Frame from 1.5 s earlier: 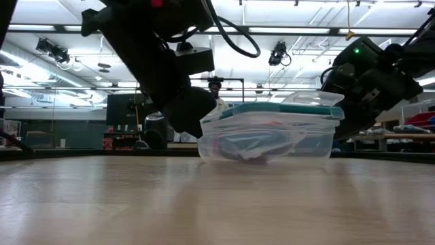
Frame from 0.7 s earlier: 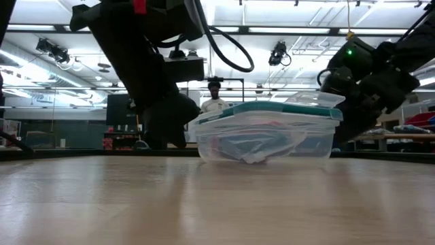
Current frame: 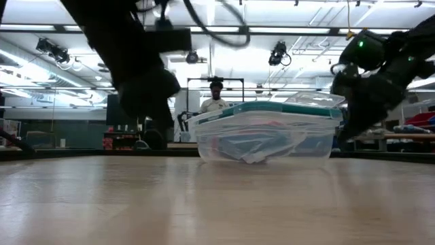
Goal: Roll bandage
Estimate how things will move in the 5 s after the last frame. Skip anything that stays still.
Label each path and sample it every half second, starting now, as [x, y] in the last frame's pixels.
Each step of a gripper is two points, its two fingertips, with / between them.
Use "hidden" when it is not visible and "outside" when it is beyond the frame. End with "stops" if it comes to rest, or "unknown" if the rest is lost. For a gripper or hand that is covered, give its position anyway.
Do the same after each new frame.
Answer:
robot's left gripper: [167, 120]/[171, 127] [198, 86]/[205, 90] [231, 107]/[238, 108] [232, 114]/[239, 112] [226, 119]/[232, 118] [221, 123]/[227, 123] [222, 123]/[228, 123] [265, 79]/[272, 74] outside [289, 26]/[294, 11] [228, 108]/[234, 102]
robot's right gripper: [338, 144]/[338, 144] [310, 86]/[310, 87] [299, 92]/[299, 92] [288, 91]/[288, 91] [287, 110]/[287, 110] [295, 116]/[295, 116] [298, 122]/[298, 122] [299, 124]/[299, 124] [298, 123]/[298, 123] stops

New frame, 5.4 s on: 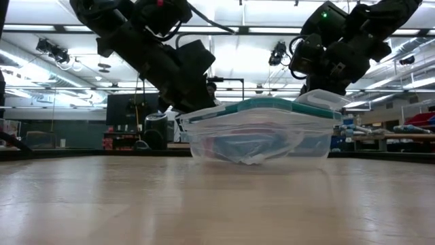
clear lid with teal rim: [264, 110] [264, 109] [256, 109] [254, 110] [254, 110] [252, 107] [257, 107] [263, 107] stops
plastic bag with blue and pink bandages: [252, 142] [251, 142] [245, 142] [243, 142] [243, 142] [242, 142] [247, 142] [252, 142] stops
robot's left gripper: [210, 127]/[216, 126] [207, 135]/[212, 135] [207, 120]/[210, 120] [202, 108]/[204, 108] [200, 111]/[203, 113] [197, 118]/[198, 120] [201, 125]/[202, 128] [204, 122]/[206, 124] [205, 92]/[207, 92] [201, 103]/[202, 102] [201, 121]/[202, 122]
robot's right gripper: [296, 122]/[296, 122] [297, 121]/[297, 121] [293, 96]/[293, 96] [318, 79]/[318, 79] [284, 97]/[284, 97] [286, 114]/[286, 114] [300, 116]/[300, 116] [305, 118]/[305, 118] [297, 107]/[297, 107] [273, 92]/[273, 92] [267, 126]/[267, 126]

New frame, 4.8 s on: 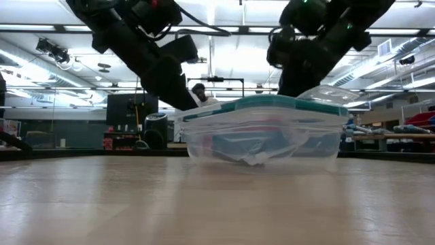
clear plastic container: [263, 140] [263, 140] [263, 140] [262, 140] [266, 140] [285, 140] [295, 140] stops
clear lid with teal rim: [265, 108] [264, 107] [264, 107] [263, 107] [267, 107] [287, 109] [297, 110] stops
plastic bag with blue and pink bandages: [254, 142] [253, 142] [253, 142] [252, 142] [256, 142] [275, 142] [284, 142] [287, 142] stops
robot's left gripper: [201, 118]/[201, 118] [202, 118]/[202, 120] [208, 96]/[209, 97] [180, 86]/[174, 86] [194, 135]/[192, 143] [221, 124]/[223, 130] [221, 125]/[223, 132] [229, 93]/[230, 100] [236, 110]/[231, 118] [245, 120]/[236, 131] [242, 121]/[237, 128]
robot's right gripper: [267, 112]/[267, 112] [267, 126]/[267, 126] [271, 129]/[271, 129] [270, 129]/[270, 129] [271, 129]/[271, 129] [273, 130]/[273, 130] [275, 123]/[275, 123] [279, 127]/[279, 127] [276, 125]/[276, 125] [277, 125]/[277, 125] [274, 123]/[274, 123]

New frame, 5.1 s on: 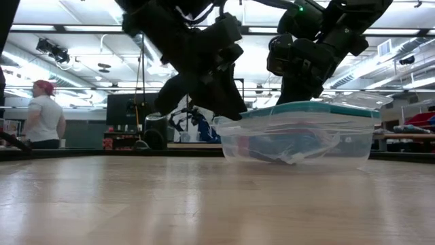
clear plastic container: [297, 141] [298, 141] [298, 141] [303, 141] [303, 139] [290, 142] [290, 143] [303, 141] stops
clear lid with teal rim: [300, 110] [301, 110] [301, 110] [305, 110] [303, 113] [290, 117] [284, 119] [289, 121] [298, 122] stops
plastic bag with blue and pink bandages: [289, 142] [289, 142] [289, 142] [294, 142] [295, 142] [288, 143] [287, 145] [293, 146] stops
robot's left gripper: [242, 119]/[237, 125] [235, 112]/[224, 118] [236, 120]/[222, 127] [243, 130]/[230, 139] [251, 139]/[244, 145] [252, 139]/[248, 144] [251, 133]/[247, 138] [246, 131]/[242, 137] [263, 98]/[261, 103] [245, 107]/[242, 112] [233, 134]/[231, 140]
robot's right gripper: [274, 123]/[274, 123] [273, 122]/[273, 122] [273, 121]/[273, 121] [272, 120]/[272, 120] [273, 120]/[273, 120] [273, 103]/[273, 103] [277, 99]/[277, 99] [281, 105]/[281, 105] [290, 103]/[290, 103] [324, 111]/[324, 111] [333, 131]/[333, 131]

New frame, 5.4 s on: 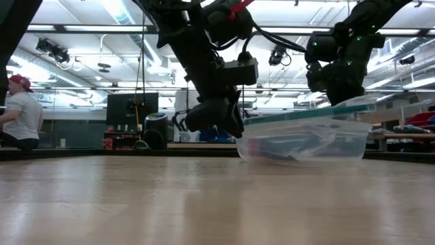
clear plastic container: [302, 142] [319, 141] [320, 141] [317, 140] [320, 140] [324, 141] [326, 141] [326, 141] [326, 141] [328, 141] [338, 142]
clear lid with teal rim: [303, 115] [318, 117] [317, 115] [313, 111] [317, 113] [320, 115] [322, 116] [322, 116] [322, 116] [325, 114] [339, 107]
plastic bag with blue and pink bandages: [291, 145] [308, 144] [308, 143] [303, 143] [307, 143] [311, 143] [313, 143] [313, 143] [313, 143] [315, 143] [324, 143]
robot's left gripper: [243, 130]/[241, 136] [244, 130]/[242, 135] [252, 123]/[251, 128] [251, 123]/[250, 128] [255, 120]/[254, 126] [255, 119]/[254, 125] [254, 120]/[253, 126] [256, 118]/[257, 123] stops
robot's right gripper: [333, 128]/[333, 128] [357, 123]/[357, 123] [369, 132]/[369, 132] [361, 125]/[361, 125] [378, 128]/[378, 128] [379, 111]/[379, 111] [360, 70]/[360, 70] [369, 99]/[367, 98] [366, 108]/[352, 97] [346, 112]/[344, 109] [354, 84]/[354, 83]

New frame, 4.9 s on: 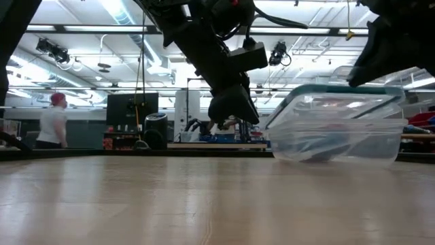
clear plastic container: [335, 142] [351, 142] [353, 142] [353, 142] [353, 142] [353, 142] [348, 142] [335, 142] [321, 142] stops
clear lid with teal rim: [335, 106] [354, 111] [358, 114] [358, 114] [358, 114] [358, 114] [352, 113] [338, 111] [325, 108] [328, 105] [328, 105]
plastic bag with blue and pink bandages: [321, 143] [334, 143] [336, 143] [336, 143] [336, 143] [336, 143] [333, 143] [323, 143] [312, 142] stops
robot's left gripper: [257, 118]/[257, 123] [257, 118]/[257, 123] [257, 118]/[257, 123] [257, 118]/[257, 123] [258, 119]/[259, 124] [262, 115]/[263, 120] [267, 113]/[268, 117] [267, 113]/[268, 117] [262, 107]/[261, 113] [276, 94]/[275, 98] [274, 98]/[272, 102]
robot's right gripper: [350, 82]/[350, 81] [367, 91]/[365, 89] [377, 112]/[367, 105] [402, 86]/[388, 80] [421, 80]/[419, 75] [415, 99]/[418, 94] [363, 119]/[364, 117] [347, 116]/[348, 117] [339, 128]/[339, 129] [329, 92]/[329, 94] [359, 63]/[357, 67]

